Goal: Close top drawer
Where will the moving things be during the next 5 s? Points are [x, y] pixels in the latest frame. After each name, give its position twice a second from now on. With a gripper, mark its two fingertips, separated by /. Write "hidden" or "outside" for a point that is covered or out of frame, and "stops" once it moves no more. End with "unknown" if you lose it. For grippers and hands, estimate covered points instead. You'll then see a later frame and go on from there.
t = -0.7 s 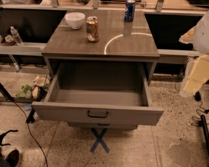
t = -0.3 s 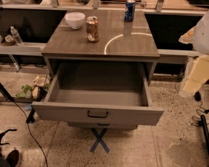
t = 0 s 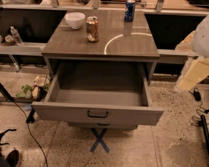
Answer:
gray drawer with black handle: [99, 92] [99, 92] [99, 92] [99, 92] [99, 92] [99, 92] [99, 92] [99, 92] [100, 89] [100, 84] [101, 79]
robot gripper with yellow fingers: [175, 49]/[177, 90] [160, 81]/[161, 95] [151, 98]/[152, 103] [146, 109]/[146, 113] [139, 115]/[139, 119] [132, 118]/[132, 121] [127, 120]/[127, 123] [124, 120]/[124, 123] [123, 114]/[123, 118] [123, 108]/[123, 111] [123, 101]/[123, 104]

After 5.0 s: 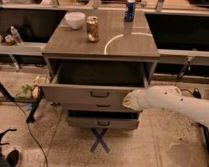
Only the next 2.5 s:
gray drawer with black handle: [101, 79] [101, 76] [101, 73] [101, 71] [102, 69] [102, 69]
robot gripper with yellow fingers: [123, 101]/[123, 104] [124, 97]/[124, 100] [125, 94]/[125, 97] [126, 91]/[126, 94] [127, 88]/[127, 91] [133, 94]/[133, 97]

